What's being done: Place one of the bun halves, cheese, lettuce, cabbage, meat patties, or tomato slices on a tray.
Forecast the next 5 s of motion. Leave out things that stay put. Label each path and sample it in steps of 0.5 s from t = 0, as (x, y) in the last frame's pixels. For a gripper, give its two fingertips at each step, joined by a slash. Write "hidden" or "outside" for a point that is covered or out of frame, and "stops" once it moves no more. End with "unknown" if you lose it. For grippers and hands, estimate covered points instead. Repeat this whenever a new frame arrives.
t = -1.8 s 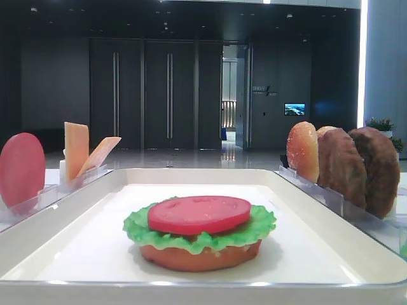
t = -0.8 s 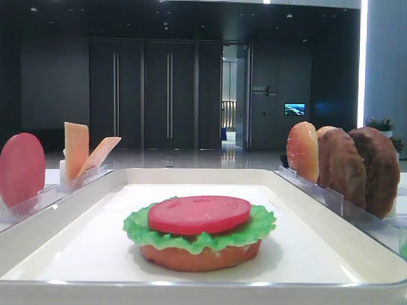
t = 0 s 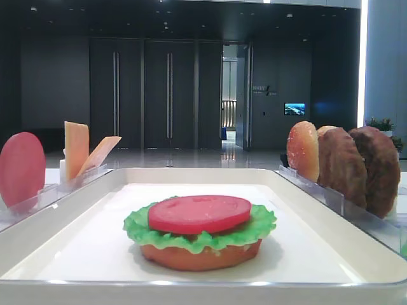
robot's right gripper: outside outside outside outside outside (368, 38)/outside (342, 51)/(388, 54) (317, 84)/(363, 86) (293, 85)/(335, 89) (295, 102)/(336, 105) (302, 125)/(343, 125)

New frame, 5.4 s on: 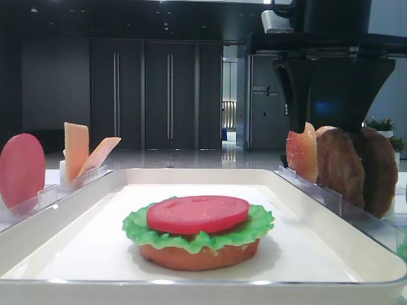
brown meat patty: (341, 172) (341, 172) (341, 172) (342, 173) (344, 171) (345, 153) (341, 106) (279, 100) (218, 95) (162, 95) (149, 142)
robot's right gripper: (303, 138)/(345, 138) (305, 149)/(346, 148) (311, 155)/(348, 152) (318, 164)/(343, 162) (331, 163)/(341, 162) (331, 143)/(343, 142) (335, 85)/(348, 86) (241, 47)/(253, 52) (154, 55)/(167, 64) (167, 68)/(178, 78) (149, 113)/(160, 123)

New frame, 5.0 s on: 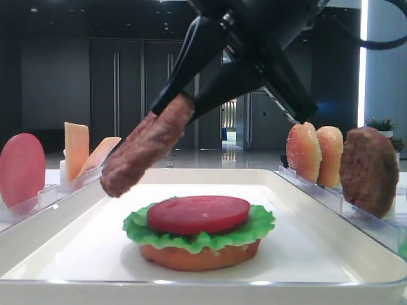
brown meat patty: (148, 146) (172, 158) (184, 155) (181, 174) (182, 175) (182, 176) (183, 178) (188, 185) (192, 191) (194, 198) (195, 203)
robot's right gripper: (151, 118)/(162, 128) (177, 133)/(187, 143) (190, 131)/(200, 141) (185, 150)/(195, 160) (185, 150)/(195, 160) (187, 151)/(196, 161) (185, 149)/(199, 164) (179, 144)/(211, 174) (188, 153)/(226, 186) (200, 143)/(239, 172) (216, 121)/(255, 146)

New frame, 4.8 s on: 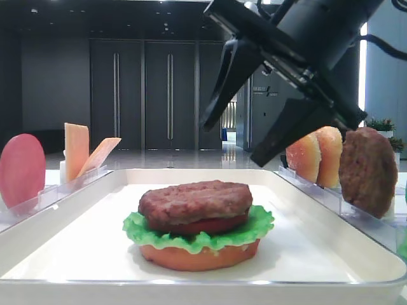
robot's right gripper: (205, 140)/(244, 168) (263, 98)/(302, 114) (331, 45)/(367, 49) outside outside outside outside outside outside outside outside

